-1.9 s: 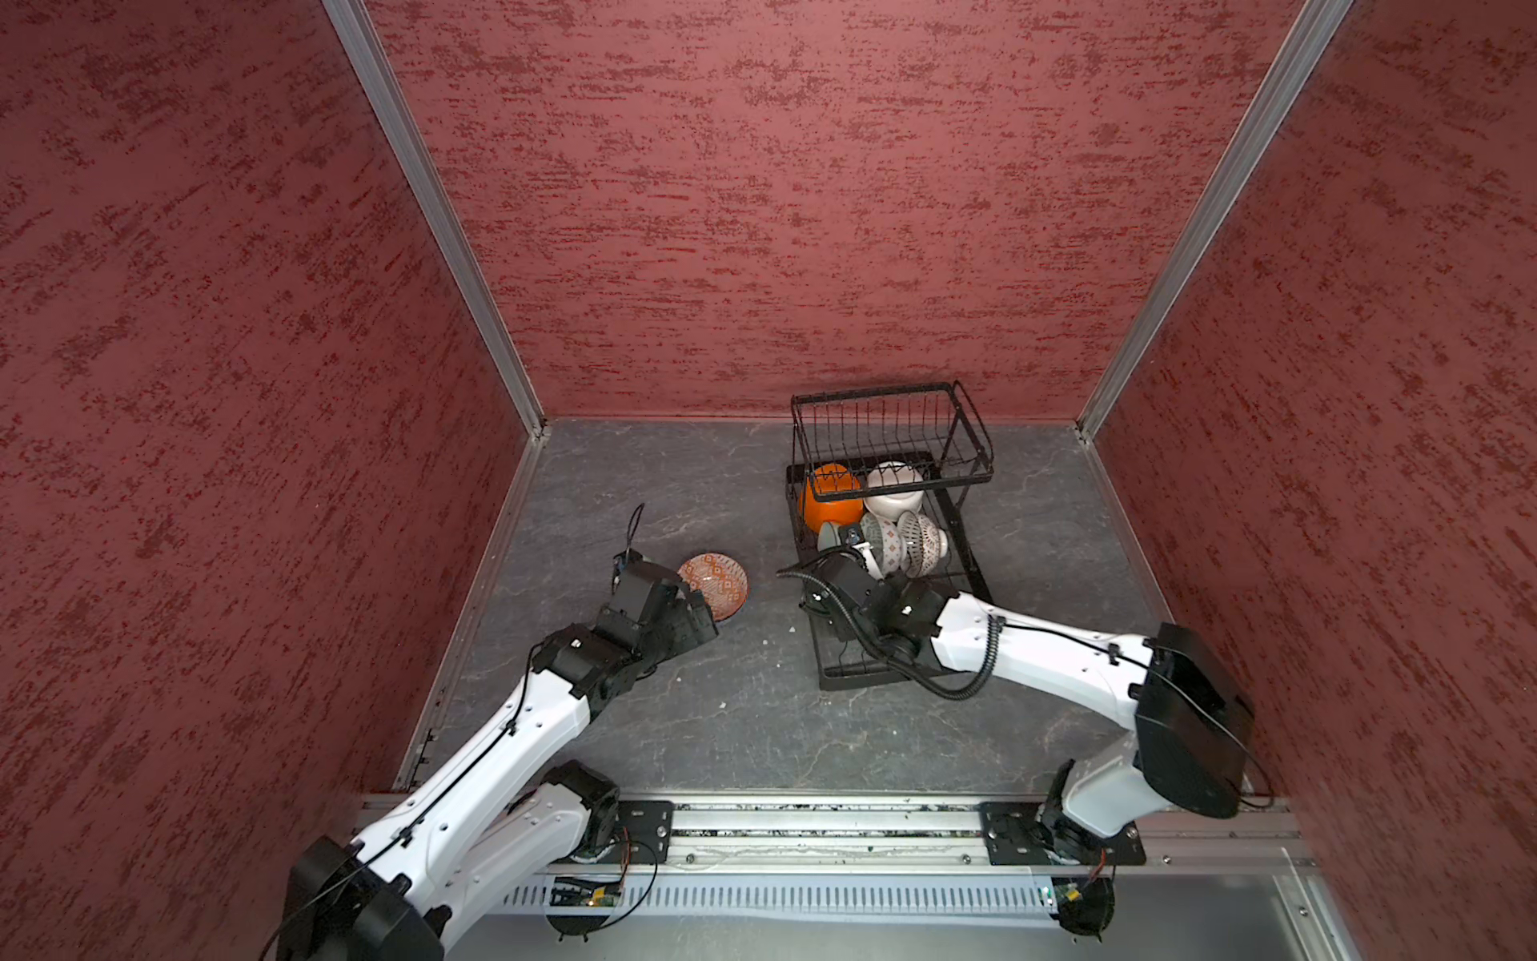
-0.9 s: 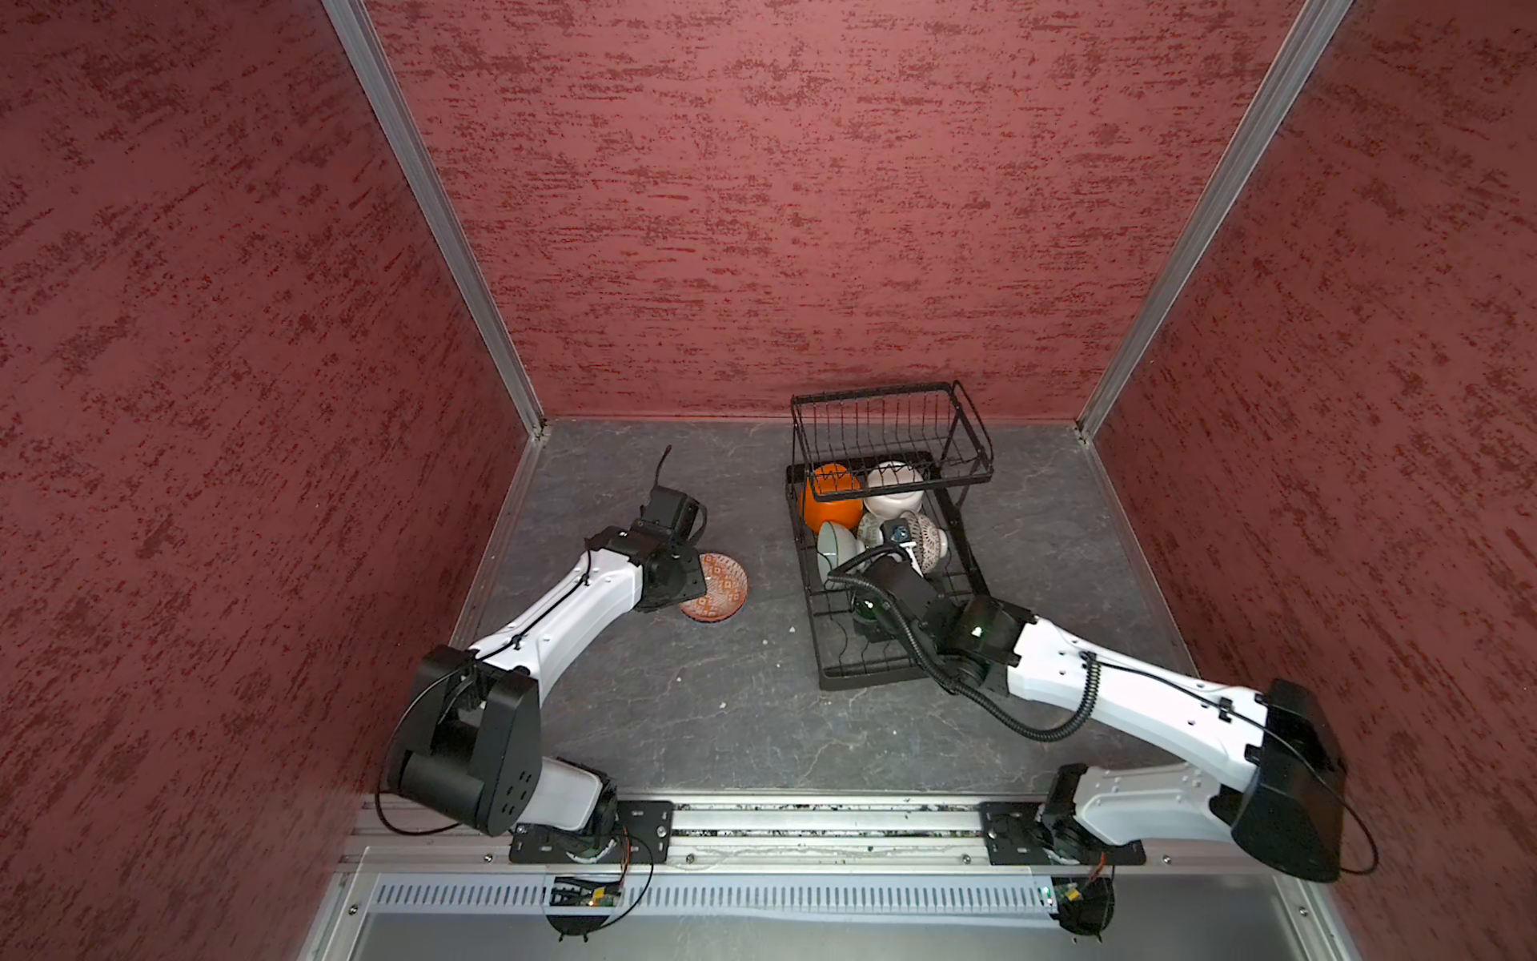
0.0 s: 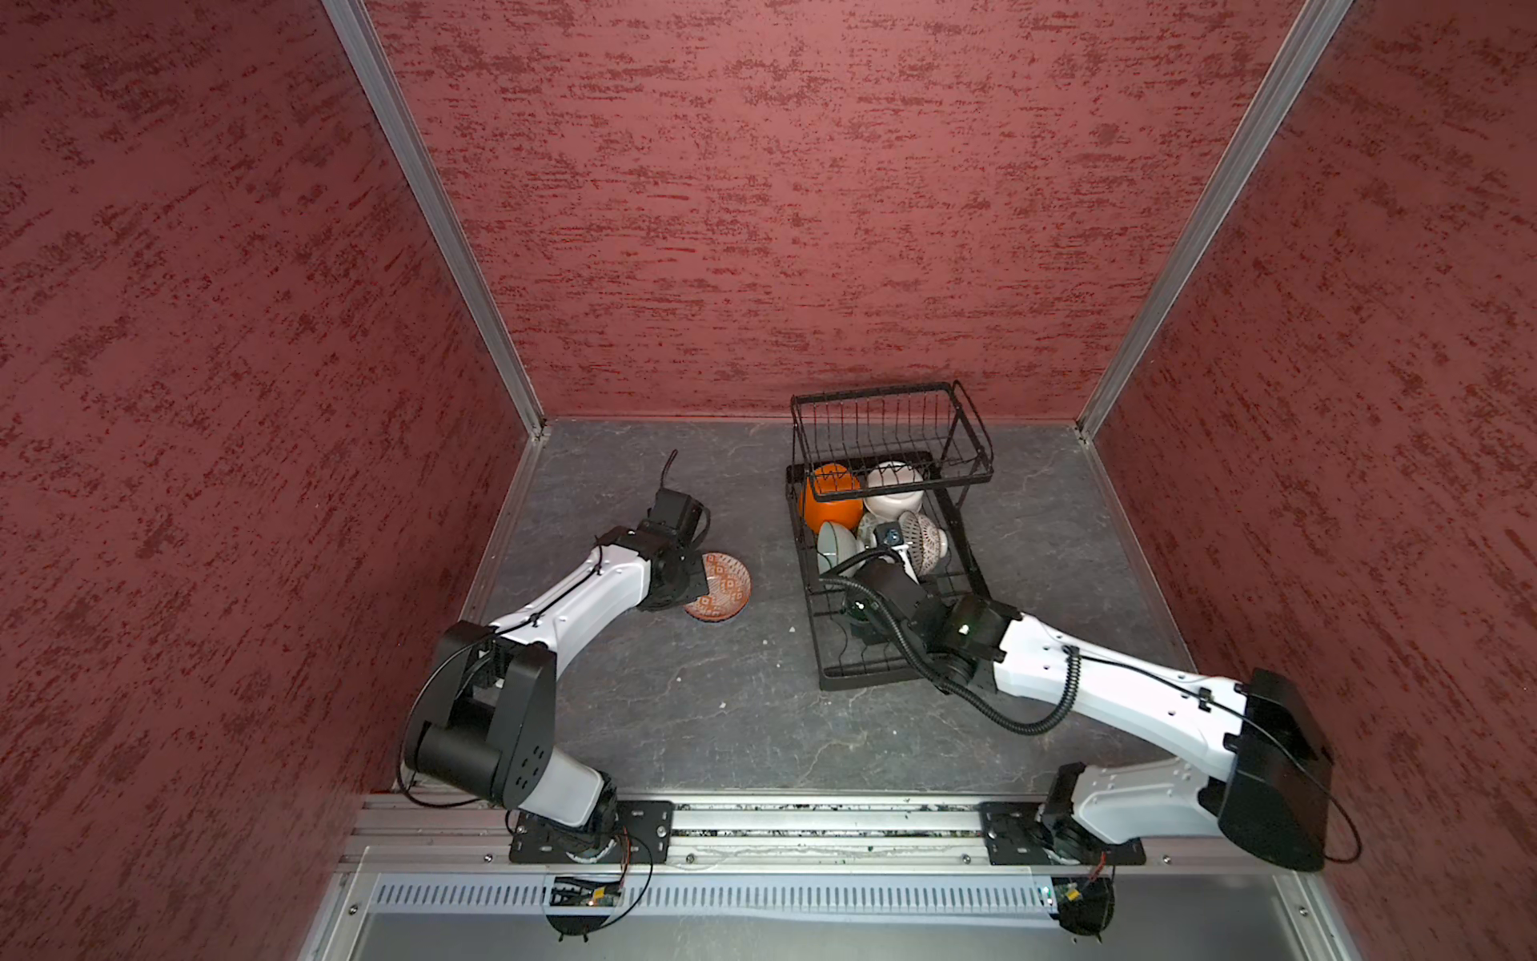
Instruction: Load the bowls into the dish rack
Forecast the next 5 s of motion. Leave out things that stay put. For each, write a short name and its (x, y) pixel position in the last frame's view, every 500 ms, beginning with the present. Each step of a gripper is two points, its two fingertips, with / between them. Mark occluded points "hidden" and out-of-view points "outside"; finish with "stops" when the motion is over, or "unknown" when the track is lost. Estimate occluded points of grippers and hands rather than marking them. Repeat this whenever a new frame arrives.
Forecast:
red patterned bowl: (716, 586) (721, 586) (723, 579) (755, 595) (771, 605) (780, 613) (780, 613) (783, 613) (813, 610) (858, 604) (903, 597)
robot's left gripper: (679, 592)/(688, 590) (683, 588)/(686, 588) (685, 581)/(687, 580) (716, 591)/(719, 591) (732, 600)/(735, 600) (741, 605)/(744, 606) (742, 604)/(745, 604) (737, 602)/(755, 602) (722, 588)/(783, 589) stops
robot's right gripper: (855, 595)/(904, 586) (853, 598)/(903, 589) (849, 601)/(896, 591) (821, 602)/(861, 592) (792, 599)/(822, 590) (796, 598)/(818, 592) (805, 596)/(811, 595) (811, 598)/(813, 597) (854, 585)/(857, 585) (940, 590)/(943, 590) (980, 585)/(983, 584)

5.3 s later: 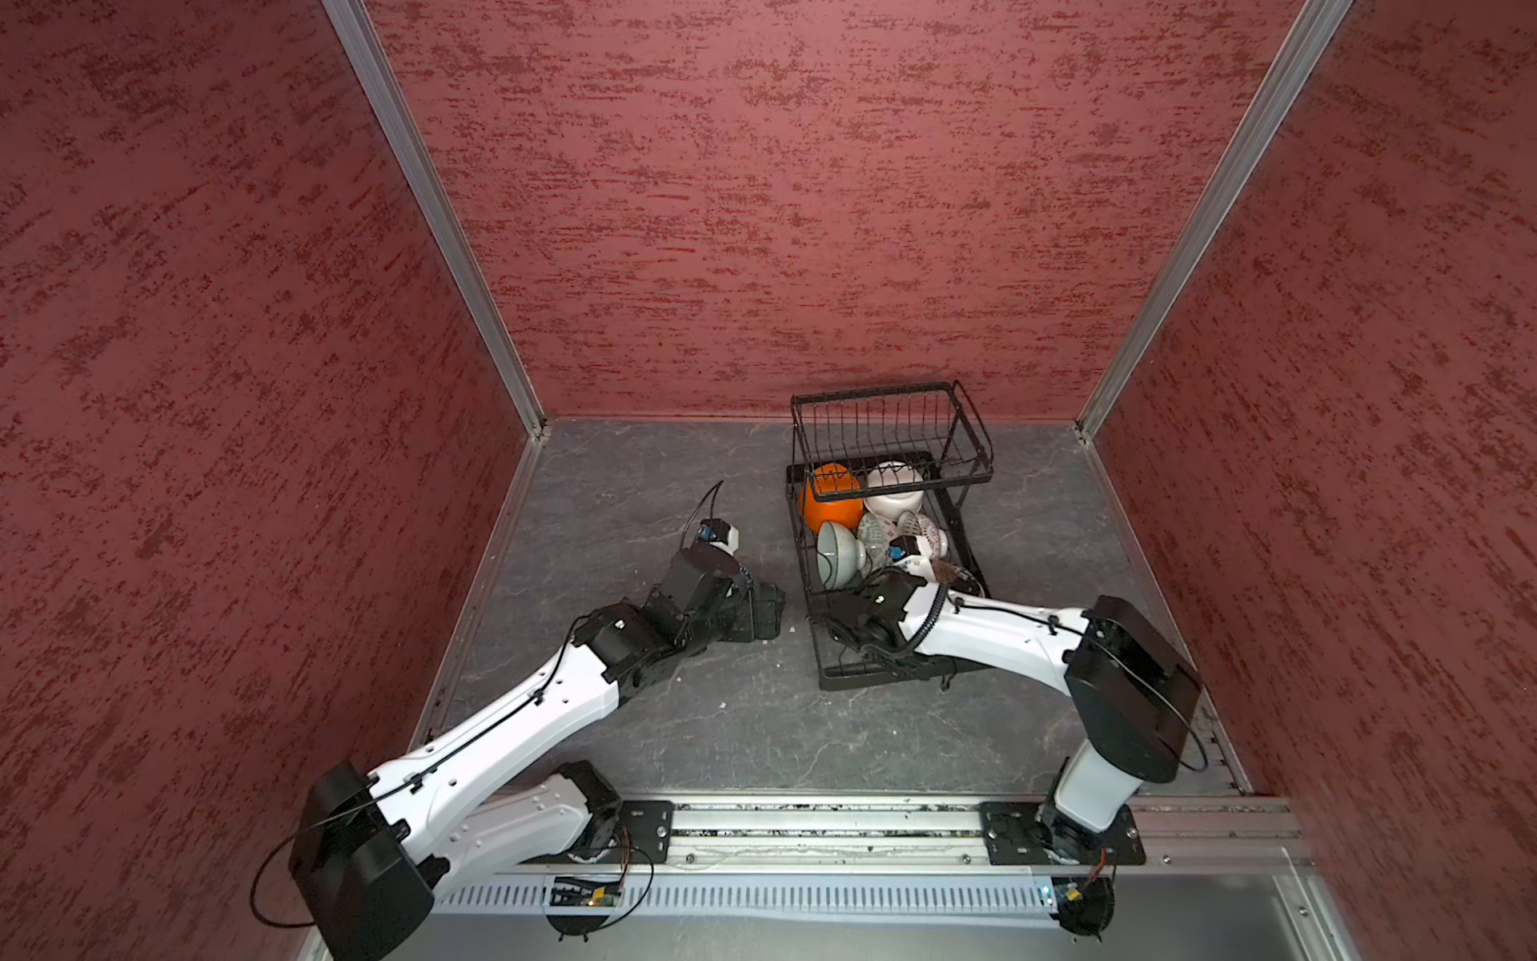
robot's left gripper: (723, 597)/(783, 598) (720, 598)/(779, 599) (716, 602)/(775, 601) (711, 607)/(769, 606) (703, 605)/(761, 602) (698, 605)/(755, 601) (696, 605)/(753, 600) (693, 609)/(750, 603) stops
robot's right gripper: (973, 586)/(975, 585) (954, 585)/(956, 583) (948, 581)/(949, 580) (944, 580)/(946, 579) (928, 580)/(930, 579) (936, 585)/(938, 584) (948, 585)/(950, 584) (939, 582)/(940, 581) (930, 590)/(932, 589) (928, 603)/(937, 596) (913, 611)/(948, 591)

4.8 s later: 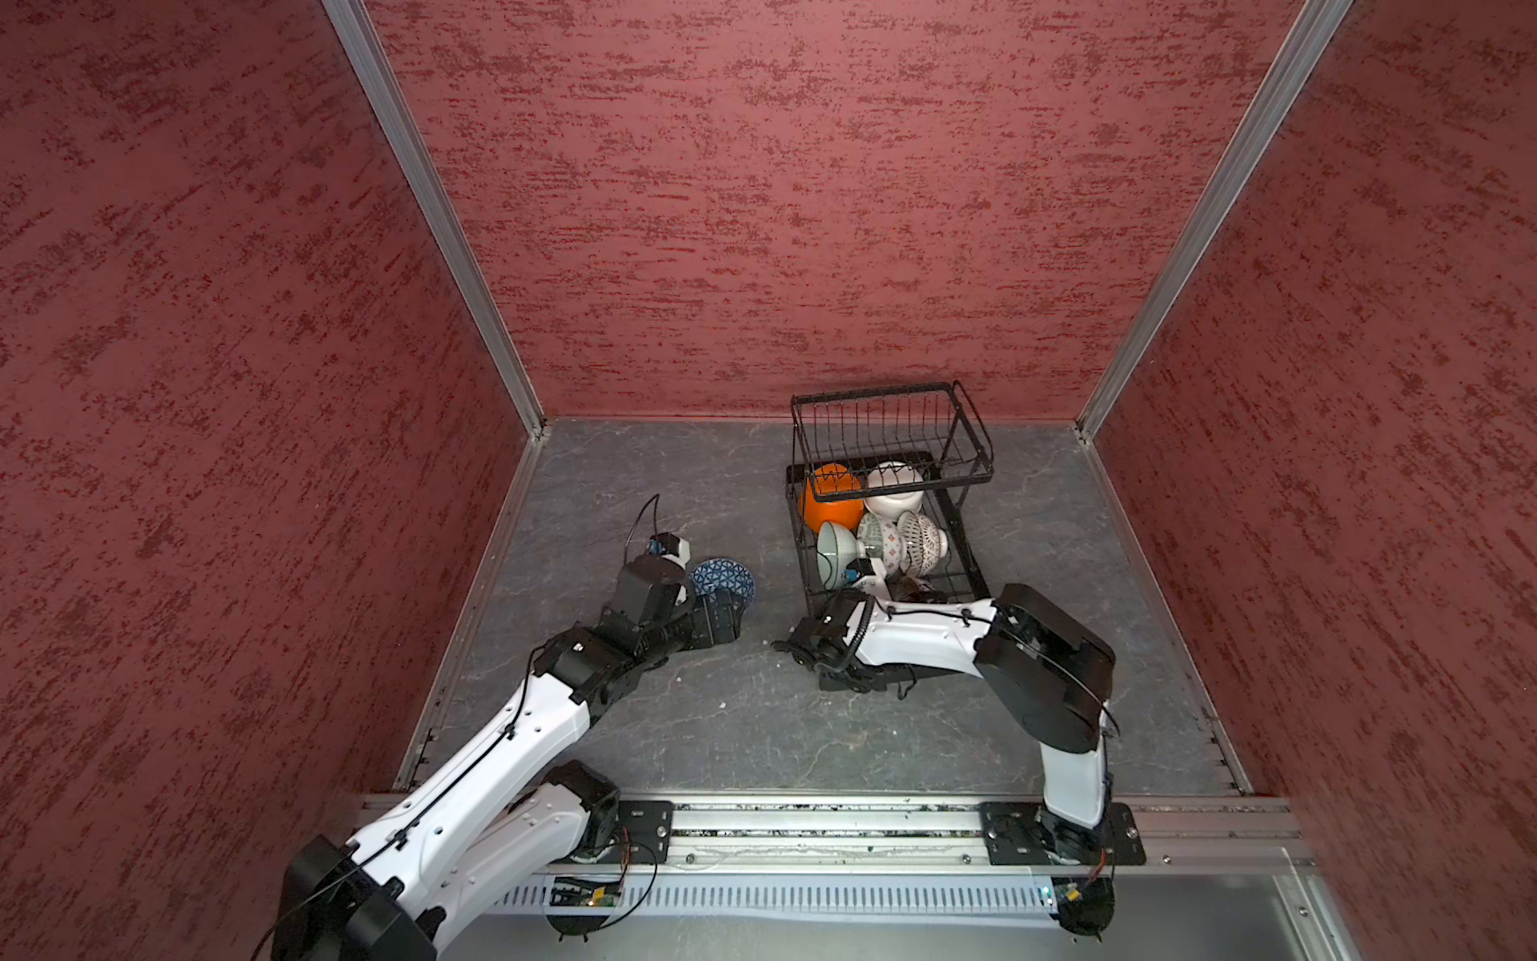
blue patterned bowl: (721, 589) (721, 589) (721, 589) (721, 589) (720, 589) (718, 591) (718, 593) (724, 601) (742, 612) (764, 620) (775, 619)
robot's left gripper: (686, 611)/(742, 603) (674, 611)/(730, 599) (651, 628)/(706, 605) (656, 621)/(703, 603) (669, 615)/(695, 607) (683, 608)/(689, 606) (688, 607)/(691, 606) (689, 608)/(692, 607) (705, 616)/(709, 616) (723, 622)/(726, 622) (735, 618)/(739, 618)
robot's right gripper: (920, 610)/(942, 596) (900, 599)/(951, 578) (874, 597)/(936, 578) (831, 588)/(892, 570) (823, 598)/(882, 579) (825, 603)/(884, 584) (825, 604)/(884, 585) (822, 610)/(879, 591) (809, 606)/(856, 590) (797, 613)/(838, 599) (795, 612)/(831, 600)

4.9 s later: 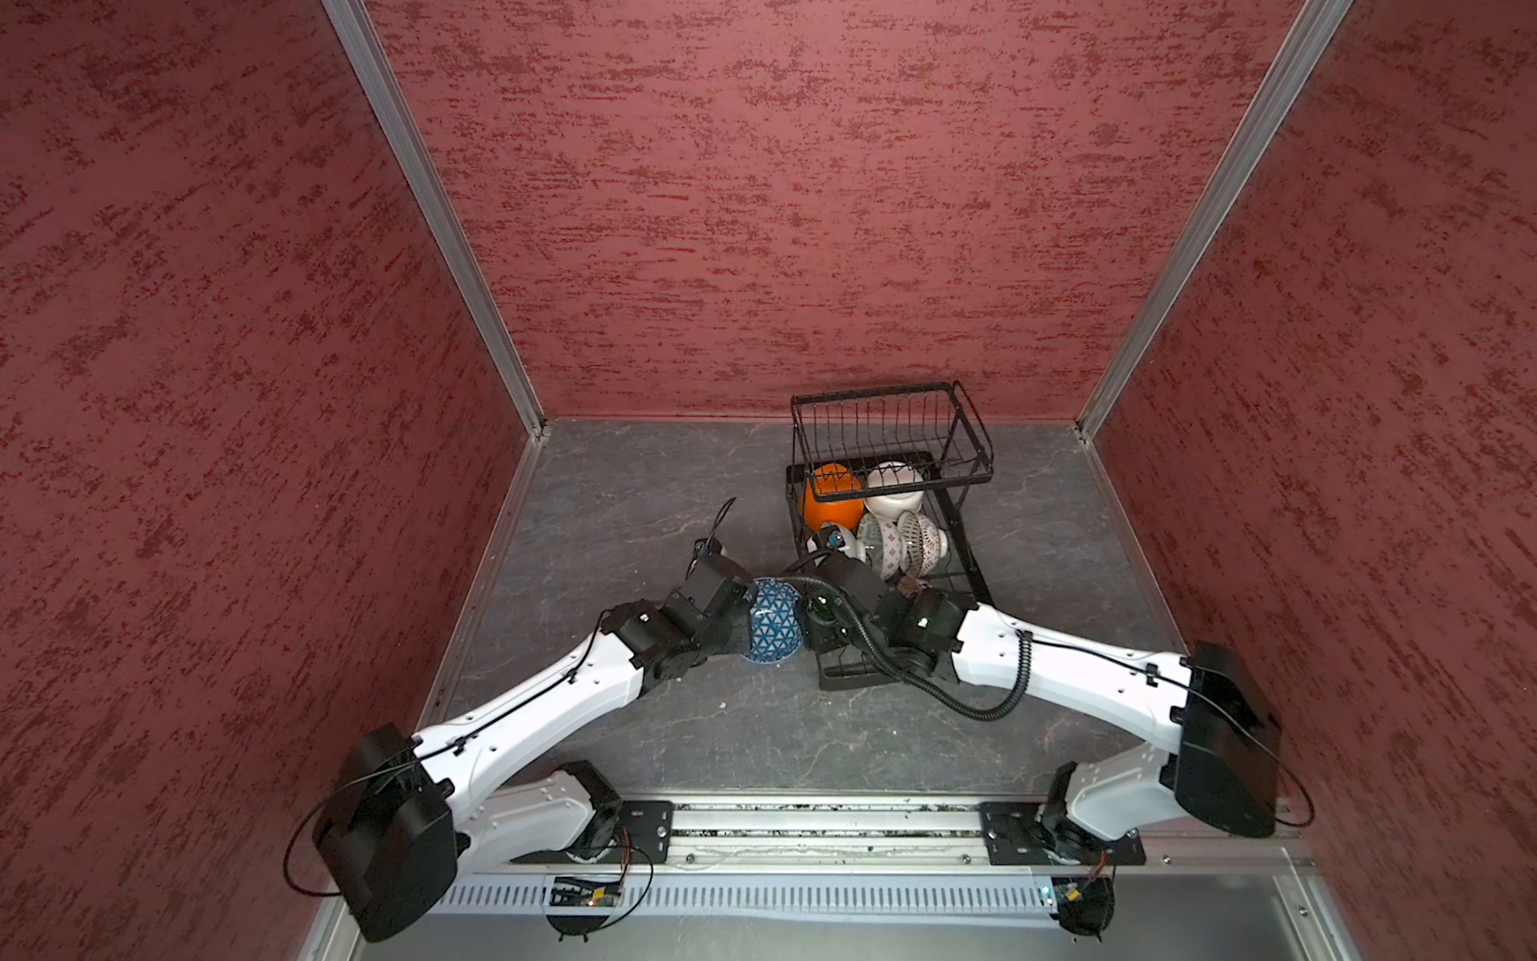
blue patterned bowl: (773, 620) (780, 615) (784, 615) (800, 614) (816, 613) (850, 613) hidden hidden hidden hidden (877, 610)
robot's left gripper: (733, 620)/(737, 619) (744, 612)/(748, 612) (745, 614)/(749, 613) (725, 609)/(780, 606) (707, 606)/(768, 601) (690, 607)/(751, 600) (670, 606)/(728, 592) (666, 605)/(723, 589) (663, 602)/(719, 586) stops
robot's right gripper: (794, 612)/(832, 600) (799, 605)/(817, 599) (805, 602)/(809, 601) (811, 603)/(814, 602) (856, 592)/(859, 591) (912, 583)/(916, 582) (913, 592)/(916, 590) (915, 592)/(918, 590) (907, 591)/(910, 589) stops

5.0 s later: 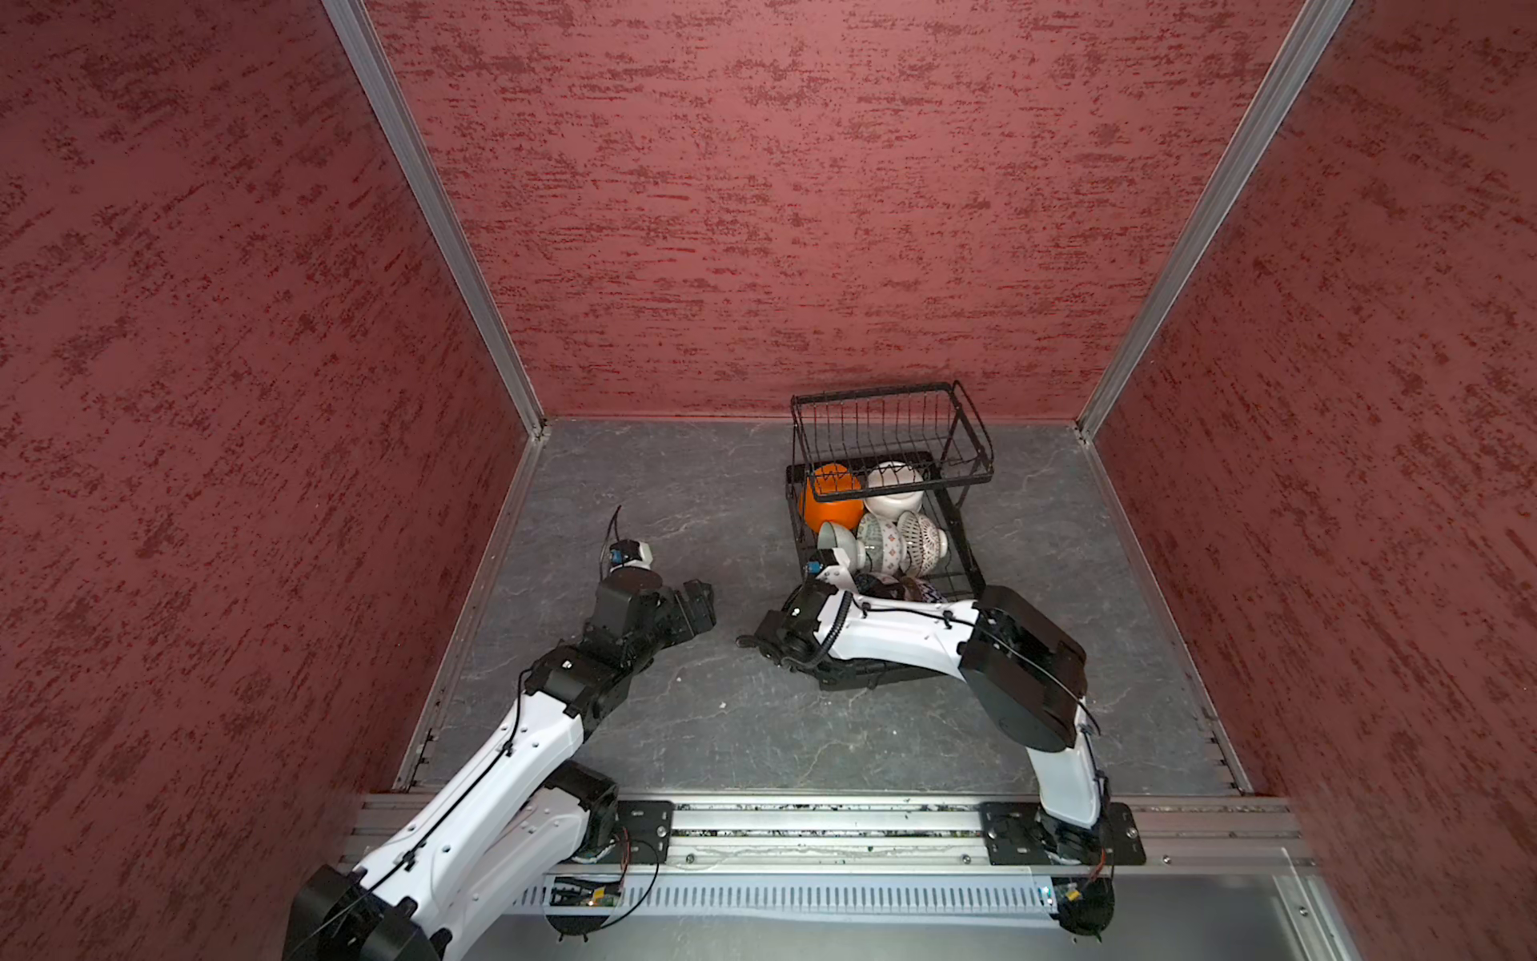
robot's right gripper: (898, 590)/(900, 588) (892, 592)/(894, 591) (879, 597)/(881, 595) (896, 592)/(899, 591) (901, 589)/(903, 588) (894, 589)/(896, 587) (887, 586)/(888, 585) (881, 584)/(883, 582) (875, 585)/(877, 583) (874, 597)/(877, 594) (869, 609)/(883, 600)

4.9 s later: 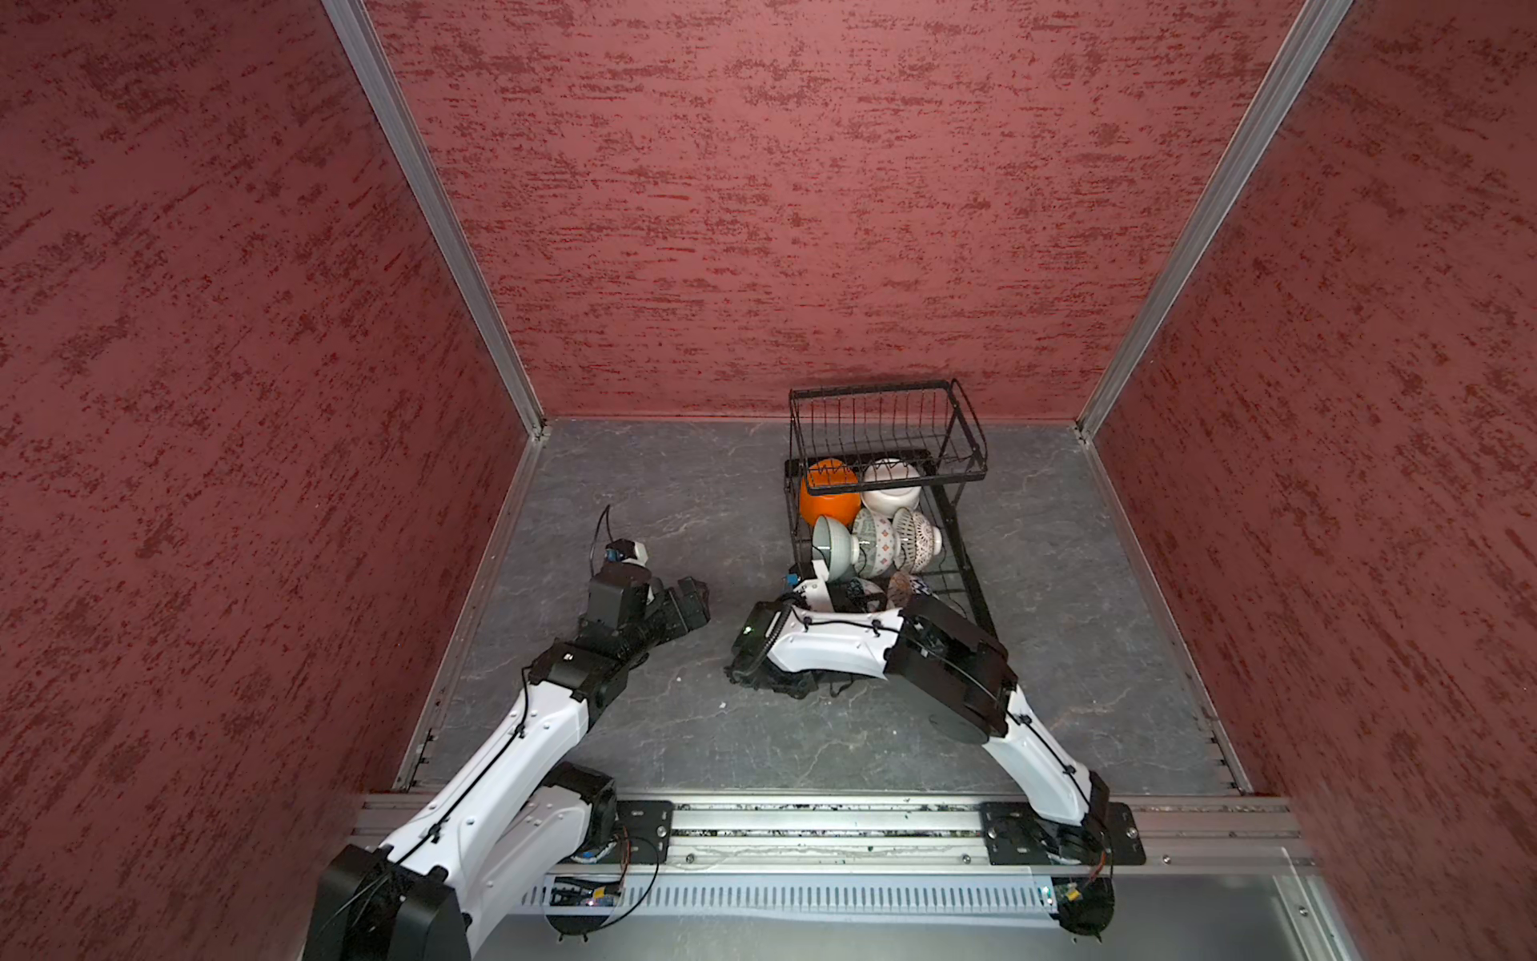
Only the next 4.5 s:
robot's left gripper: (654, 609)/(705, 589) (654, 610)/(705, 590) (652, 614)/(704, 594) (653, 613)/(704, 592) (630, 596)/(681, 572) (574, 595)/(627, 562) (565, 579)/(622, 556) (581, 560)/(638, 547) (598, 543)/(652, 537) (603, 536)/(659, 532)
robot's right gripper: (872, 606)/(882, 599) (855, 616)/(886, 600) (843, 607)/(888, 589) (837, 581)/(898, 568) (930, 560)/(996, 568) (1018, 550)/(1083, 573) (1033, 547)/(1091, 572) (1025, 525)/(1081, 546) (1019, 534)/(1077, 551) (1015, 534)/(1073, 549)

